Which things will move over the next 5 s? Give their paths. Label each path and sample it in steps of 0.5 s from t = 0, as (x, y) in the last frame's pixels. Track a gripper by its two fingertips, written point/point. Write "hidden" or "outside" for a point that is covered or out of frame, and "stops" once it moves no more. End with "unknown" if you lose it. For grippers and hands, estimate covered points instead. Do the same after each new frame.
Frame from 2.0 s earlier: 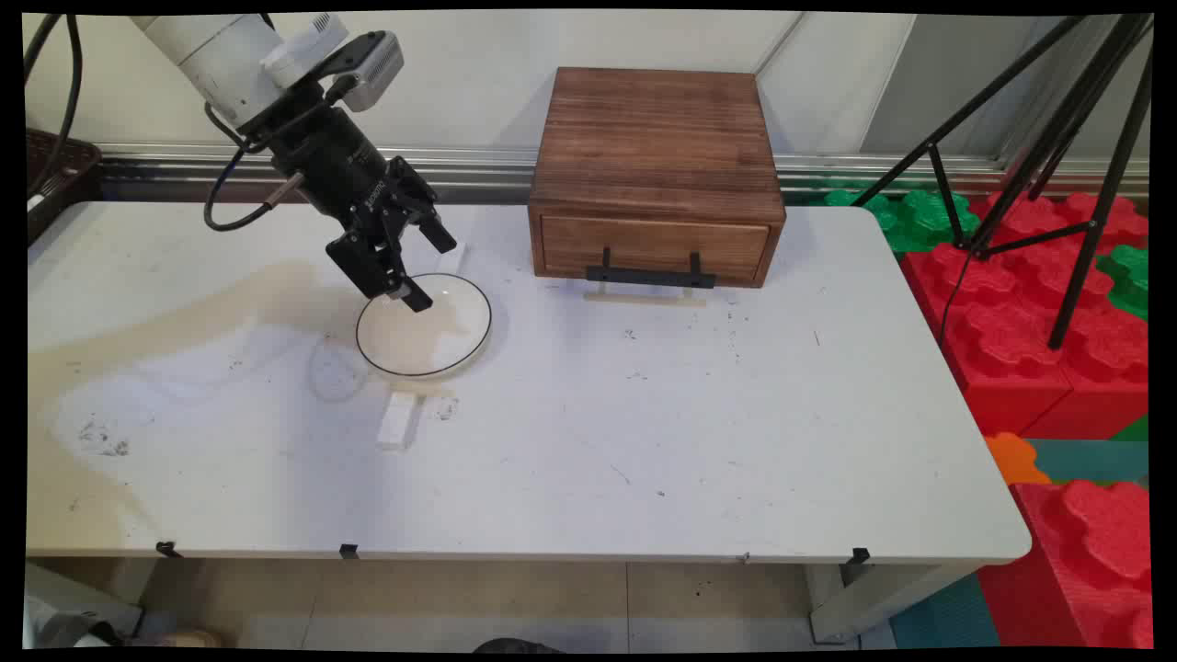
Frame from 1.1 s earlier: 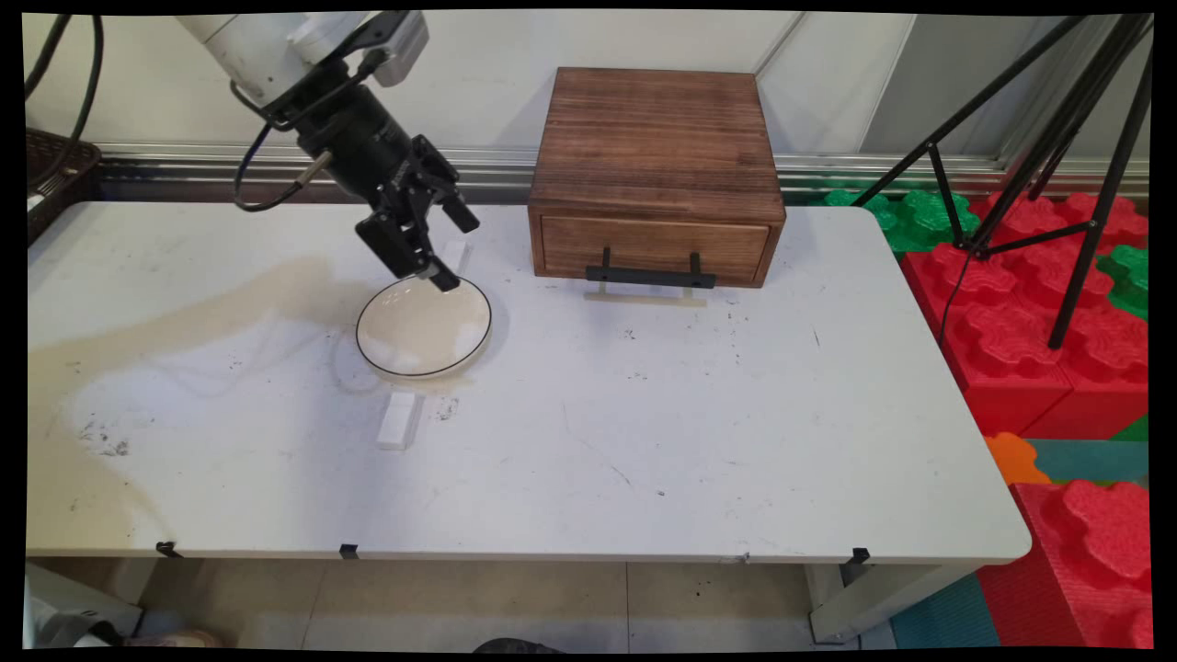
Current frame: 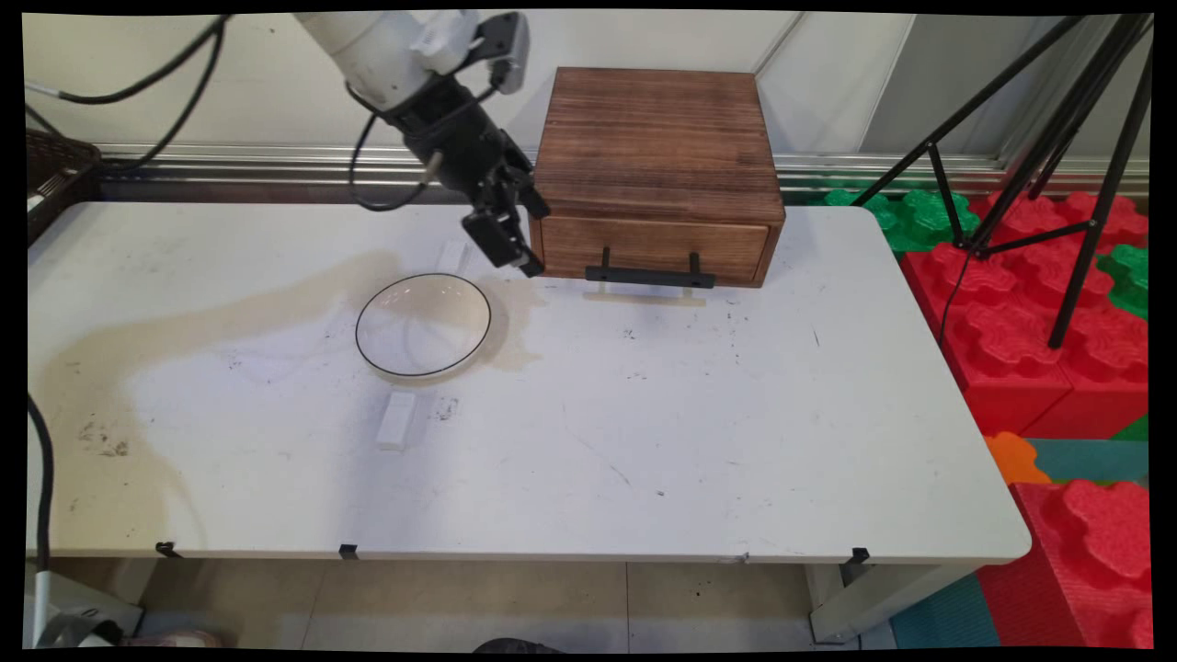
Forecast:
black robot gripper: (535, 272)/(542, 213) (562, 275)/(566, 218) (588, 284)/(589, 228) (609, 293)/(607, 238) (625, 304)/(623, 250) (634, 312)/(631, 259) (639, 319)/(635, 266) (643, 328)/(639, 274) (646, 335)/(642, 282) (646, 346)/(643, 290) (643, 357)/(642, 300)

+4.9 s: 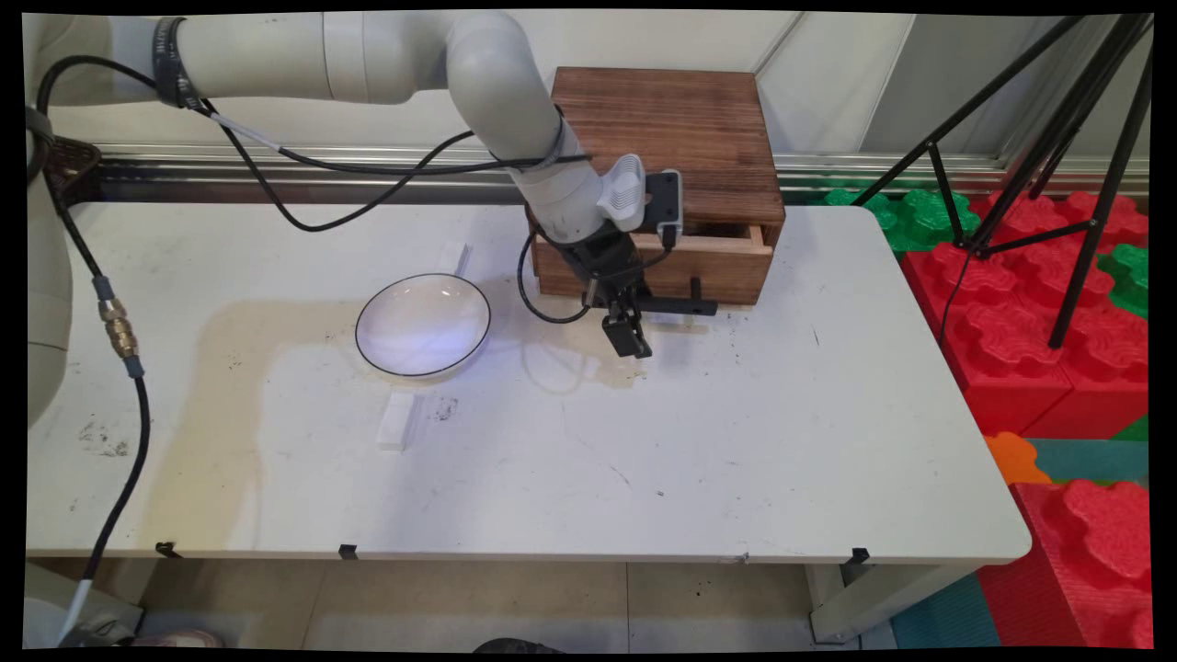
wooden drawer with black handle: (653, 211) (655, 221) (655, 234) (655, 244) (655, 254) (657, 262) (657, 269) (657, 279) (658, 289) (658, 300) (658, 310)
silver table knife: hidden hidden hidden hidden (658, 230) (658, 238) (659, 245) (659, 254) (660, 262) (660, 272) (662, 281)
silver fork: hidden hidden (662, 261) (664, 273) (664, 283) (664, 292) (666, 301) (667, 310) (667, 320) (668, 332) (669, 343)
white cutlery rest: hidden (690, 221) (690, 234) (691, 244) (692, 254) (693, 262) (694, 269) (694, 277) (695, 286) (695, 296) (696, 305)
black robot gripper: (644, 355)/(642, 298) (640, 369)/(640, 312) (636, 384)/(638, 326) (635, 400)/(637, 339) (632, 413)/(635, 350) (630, 425)/(631, 360) (626, 436)/(629, 369) (624, 451)/(627, 383) (621, 466)/(626, 396) (619, 483)/(624, 410) (618, 500)/(623, 425)

